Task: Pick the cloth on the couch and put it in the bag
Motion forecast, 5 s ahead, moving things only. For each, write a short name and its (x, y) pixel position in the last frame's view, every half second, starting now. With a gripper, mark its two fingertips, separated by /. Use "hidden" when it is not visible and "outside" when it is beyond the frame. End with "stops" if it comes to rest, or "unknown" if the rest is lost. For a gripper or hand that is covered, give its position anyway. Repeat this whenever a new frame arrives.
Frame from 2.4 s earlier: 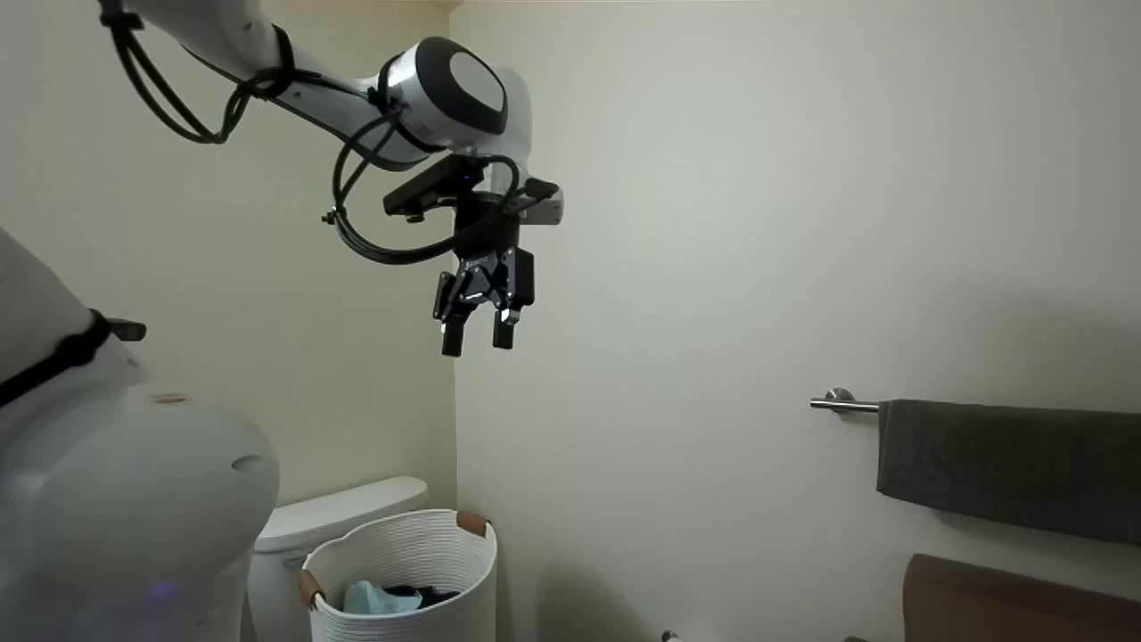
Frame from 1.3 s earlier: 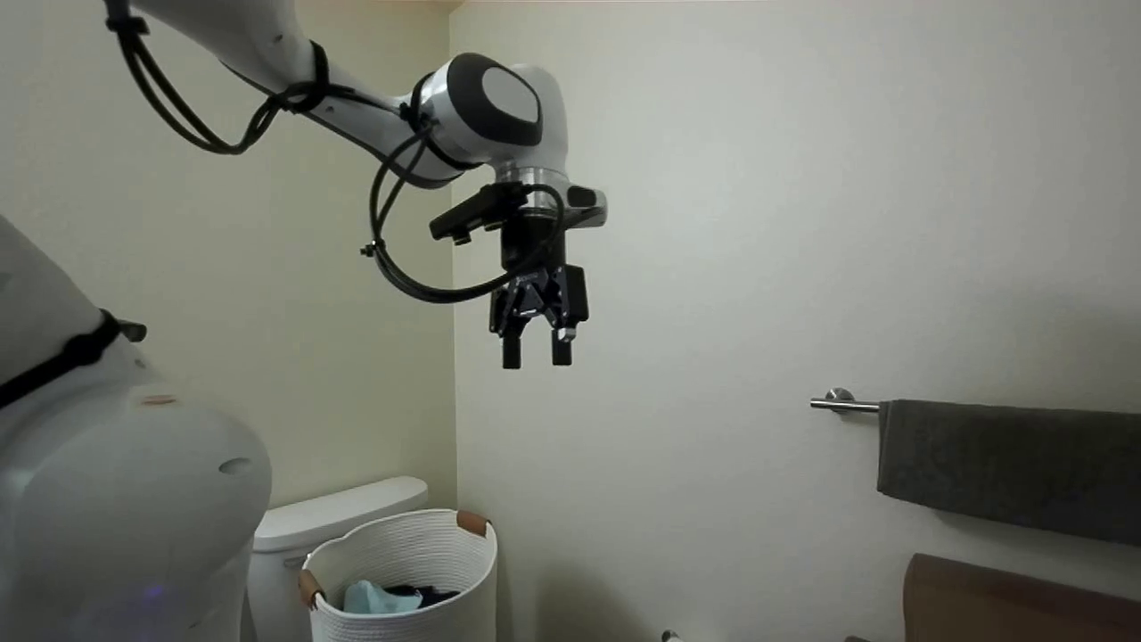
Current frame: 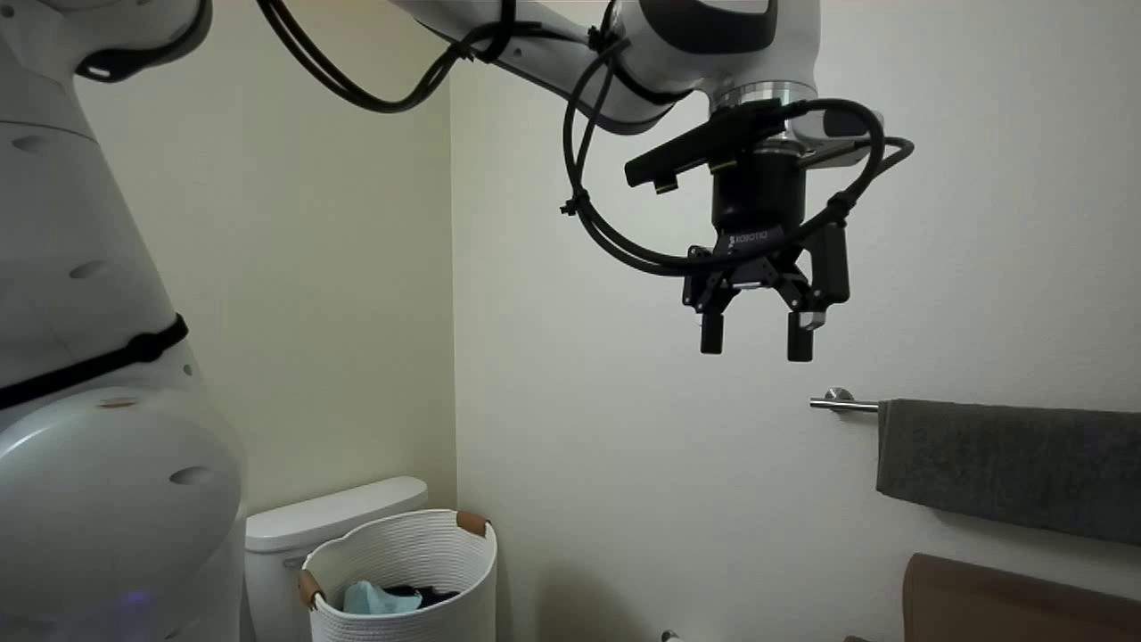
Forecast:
gripper: (798, 361)/(717, 355) (821, 368)/(746, 358) (1000, 402)/(886, 383) (1062, 438)/(928, 409) (1054, 499)/(927, 462) outside outside outside outside outside outside

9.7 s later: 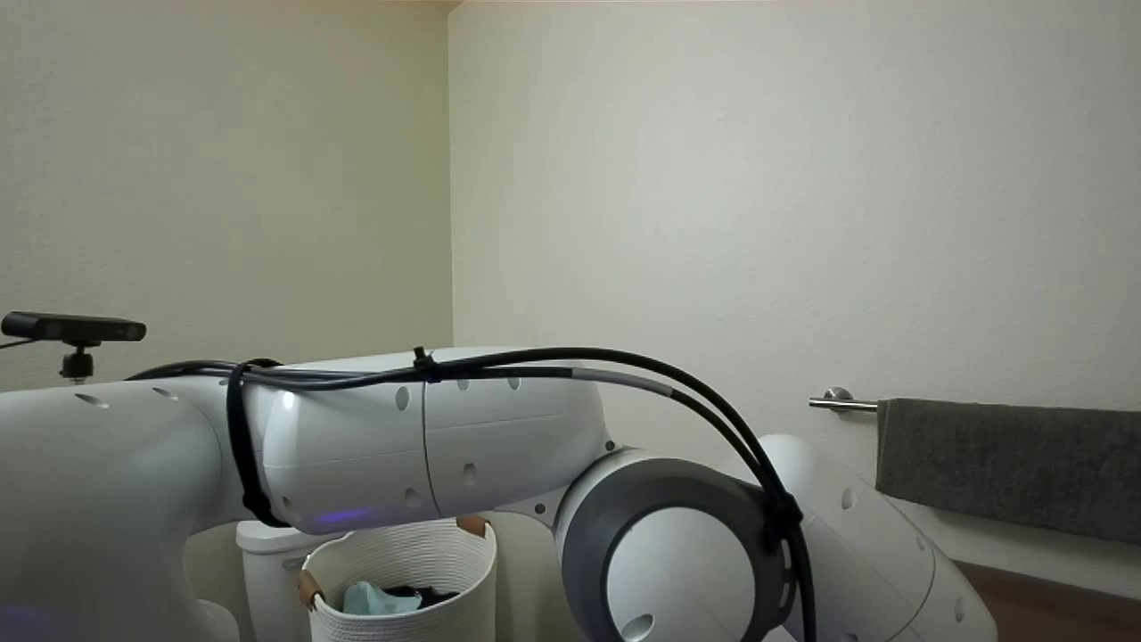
blue and white striped towel: hidden hidden hidden hidden hidden hidden (1023, 578) (1011, 562) (994, 540) (943, 503) (795, 446)
gripper: outside outside outside outside outside outside (1041, 554)/(1032, 547) (984, 389)/(978, 385) (970, 363)/(965, 359) (906, 333)/(900, 330) (763, 262)/(757, 261)

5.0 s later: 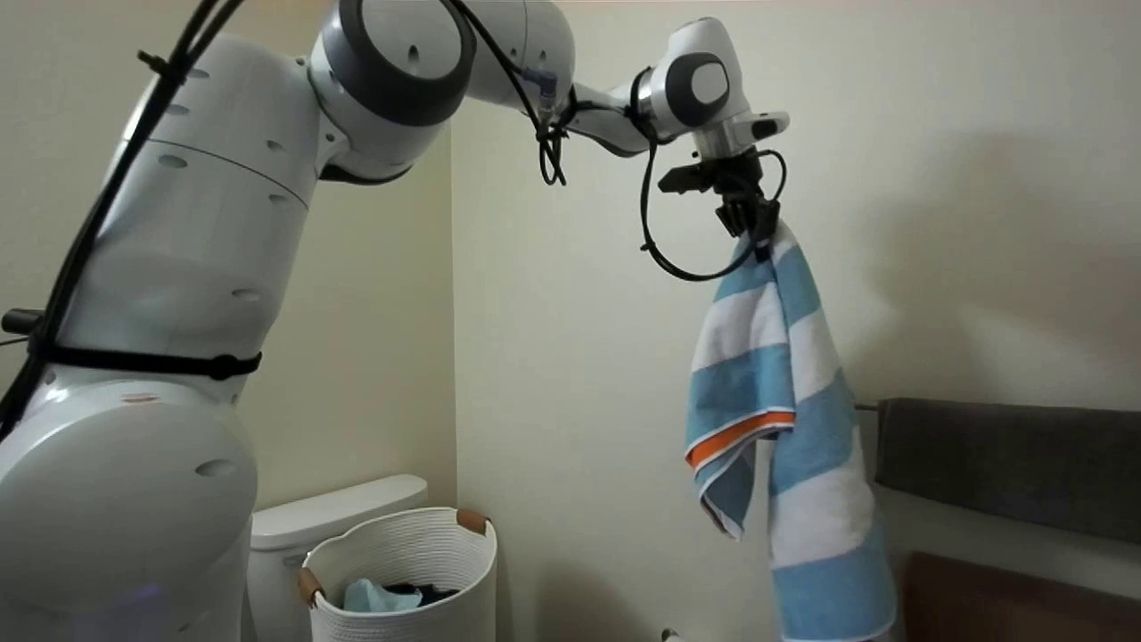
blue and white striped towel: (795, 446) (685, 384) (684, 395) (636, 412) (496, 408) (476, 392) (469, 402) (415, 412) (366, 426) (372, 456) (376, 499)
gripper: (763, 262)/(757, 261) (664, 214)/(658, 215) (665, 226)/(659, 227) (597, 261)/(591, 261) (504, 266)/(497, 267) (466, 250)/(459, 250) (465, 254)/(458, 254) (409, 287)/(401, 287) (359, 283)/(351, 283) (363, 313)/(356, 313) (366, 356)/(358, 355)

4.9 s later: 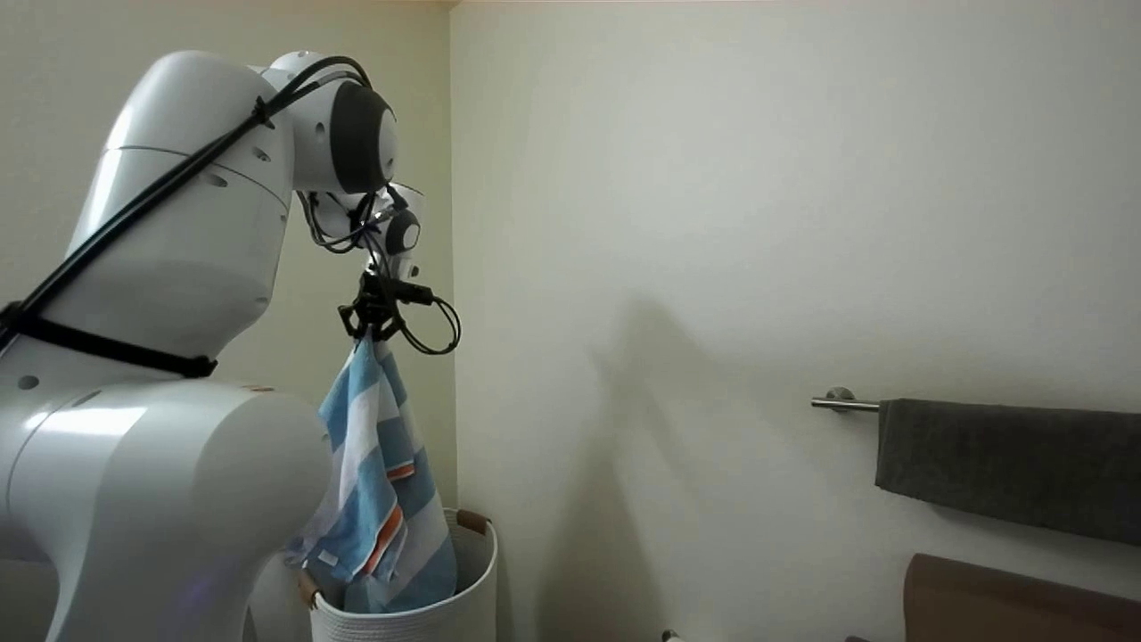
blue and white striped towel: (376, 499) (376, 499) (371, 513) (372, 532) (384, 546) (386, 561) stops
gripper: (366, 356)/(359, 355) (365, 353)/(358, 353) (368, 377)/(361, 377) (384, 413)/(377, 413) (404, 453)/(396, 453) (399, 505)/(392, 504) (385, 547)/(378, 545) (395, 545)/(371, 540) (402, 472)/(358, 467) (414, 426)/(371, 423) (449, 404)/(408, 403)

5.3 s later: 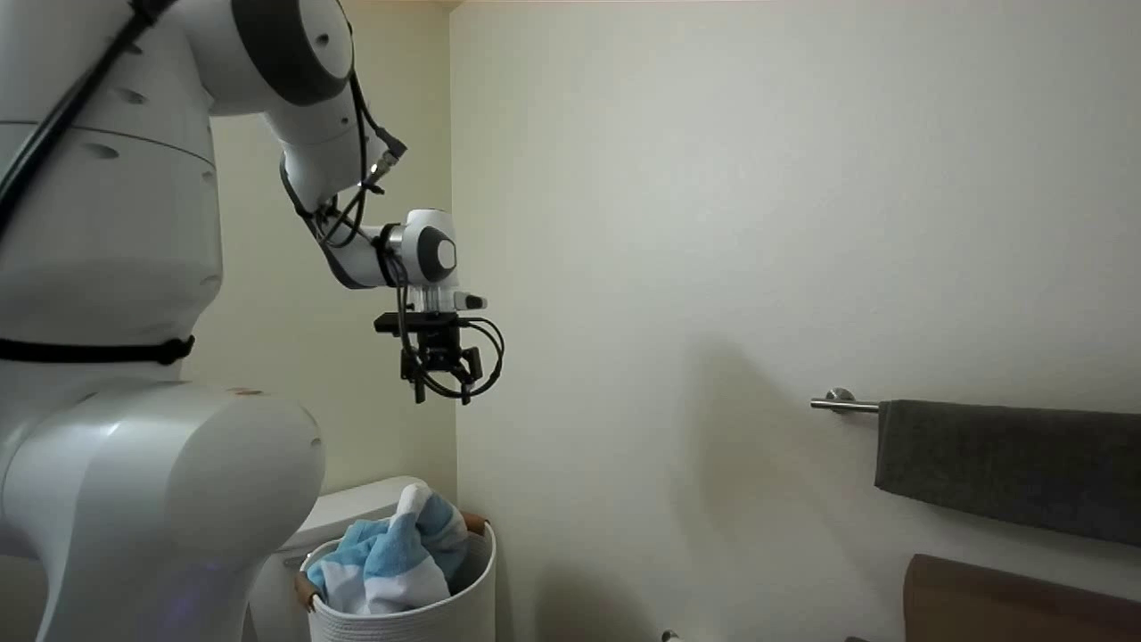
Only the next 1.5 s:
gripper: (465, 403)/(423, 402) (468, 404)/(426, 402) (478, 405)/(438, 404) (524, 411)/(489, 413)

